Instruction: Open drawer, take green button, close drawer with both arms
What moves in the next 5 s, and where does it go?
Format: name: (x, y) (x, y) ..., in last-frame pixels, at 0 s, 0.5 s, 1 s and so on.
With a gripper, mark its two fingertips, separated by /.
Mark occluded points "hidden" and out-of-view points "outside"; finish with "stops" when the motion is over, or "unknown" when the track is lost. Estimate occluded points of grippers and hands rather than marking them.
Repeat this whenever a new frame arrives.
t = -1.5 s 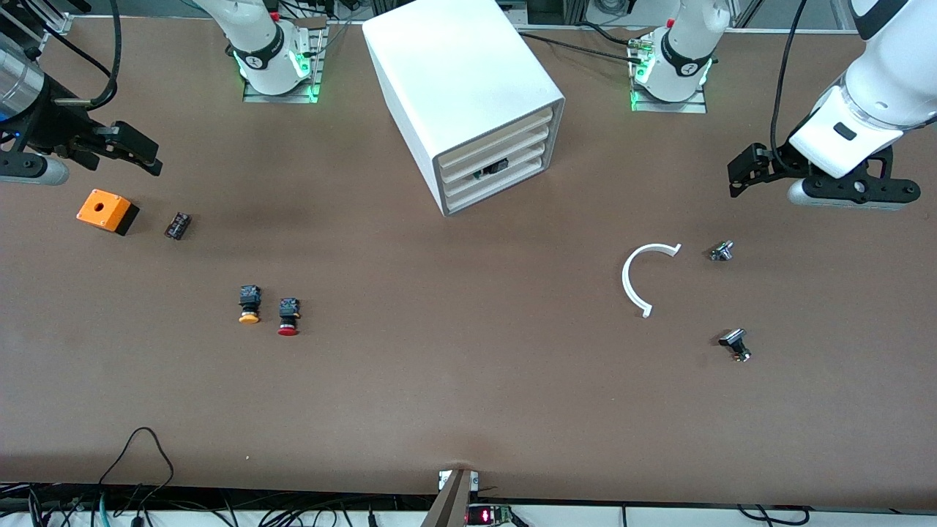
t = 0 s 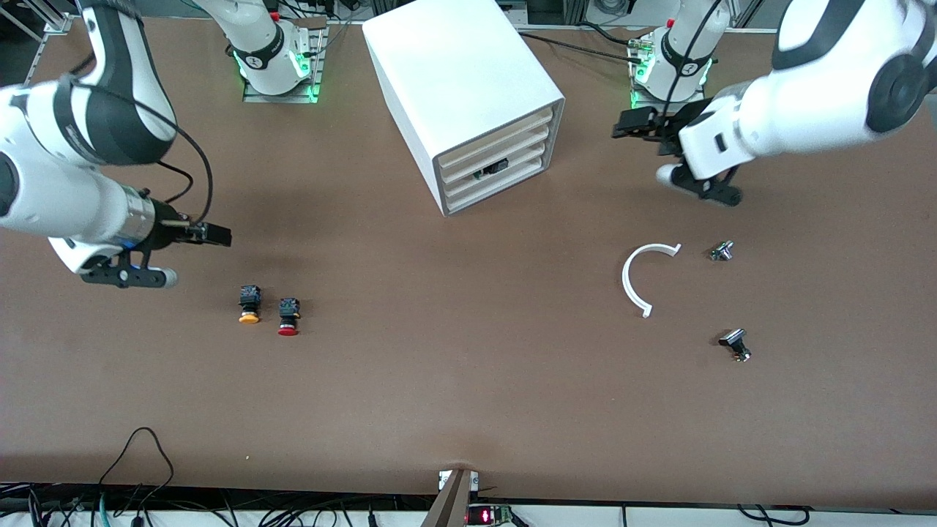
white drawer: (474, 142) (474, 142) (474, 142) (474, 142) (474, 142) (474, 142) (474, 142) (477, 146) (499, 184) (503, 191) (504, 193)
green button: (492, 168) (492, 168) (492, 168) (492, 168) (492, 168) (492, 168) (492, 168) (493, 177) (514, 219) (517, 227) (518, 230)
robot's left gripper: (617, 132)/(659, 149) (568, 166)/(588, 193) (558, 171)/(564, 203) (541, 185)/(544, 207) (522, 174)/(524, 191) (511, 162)/(513, 175) (507, 157)/(508, 163) (512, 170)/(513, 174) (535, 214)/(536, 218) (542, 229)/(546, 242) (562, 221)/(578, 243)
robot's right gripper: (181, 237)/(227, 241) (224, 270)/(266, 273) (269, 270)/(310, 279) (292, 268)/(332, 277) (309, 266)/(348, 276) (309, 267)/(348, 277) (311, 270)/(349, 282) (343, 268)/(379, 289) (384, 266)/(415, 294) (438, 249)/(464, 282) (491, 225)/(512, 258)

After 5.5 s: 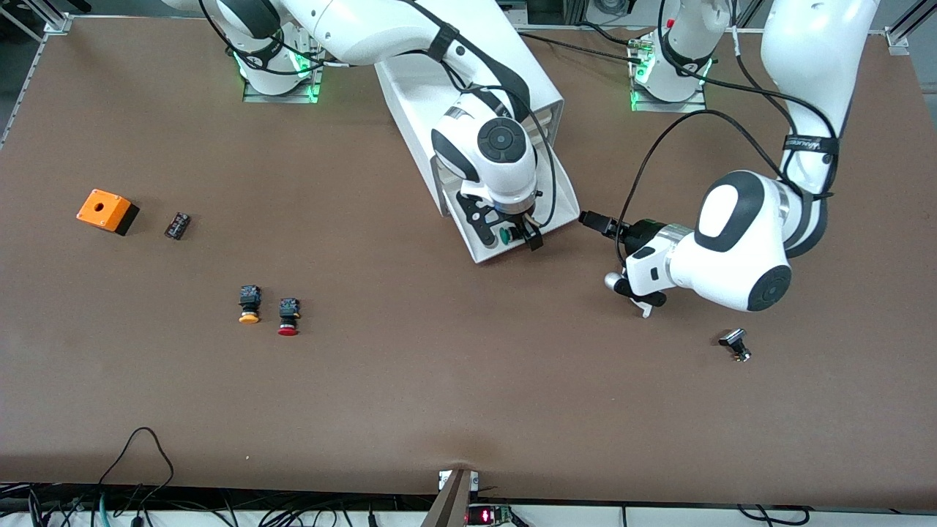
white drawer: (504, 193) (504, 193) (504, 193) (504, 193) (504, 193) (504, 193) (501, 189) (490, 170) (477, 147) stops
green button: (518, 230) (517, 230) (506, 234) (484, 251) (426, 284) (357, 309) (326, 317) (318, 318) stops
robot's left gripper: (581, 216)/(612, 230) (609, 215)/(652, 222) (647, 226)/(699, 233) (646, 245)/(699, 239) (602, 279)/(647, 268) (541, 276)/(579, 262) (521, 255)/(556, 241) (503, 227)/(538, 213) (488, 193)/(522, 178) stops
robot's right gripper: (511, 210)/(531, 242) (518, 216)/(532, 239) (520, 219)/(527, 231) (501, 232)/(511, 243) (429, 263)/(443, 270) (351, 297)/(366, 299) (326, 313)/(340, 312) (311, 312)/(325, 311) (287, 320)/(327, 318) (237, 309)/(283, 307) (168, 266)/(218, 267)

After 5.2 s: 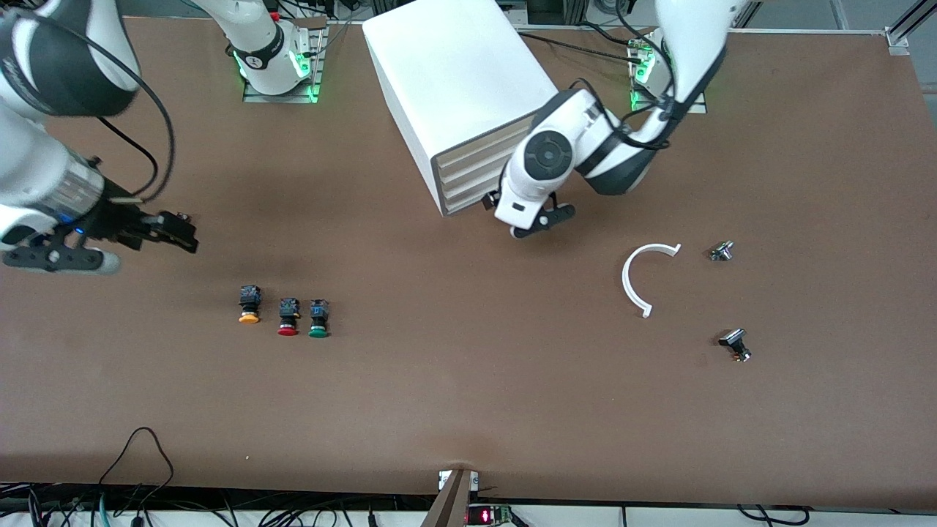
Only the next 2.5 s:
robot's left gripper: (495, 201)/(531, 186) (568, 217)/(615, 206) (679, 203)/(738, 209) (769, 181)/(828, 188) (766, 183)/(823, 185) (764, 181)/(822, 184)
robot's right gripper: (142, 245)/(193, 248) (107, 201)/(162, 203) (96, 171)/(151, 177) (98, 163)/(153, 169) stops

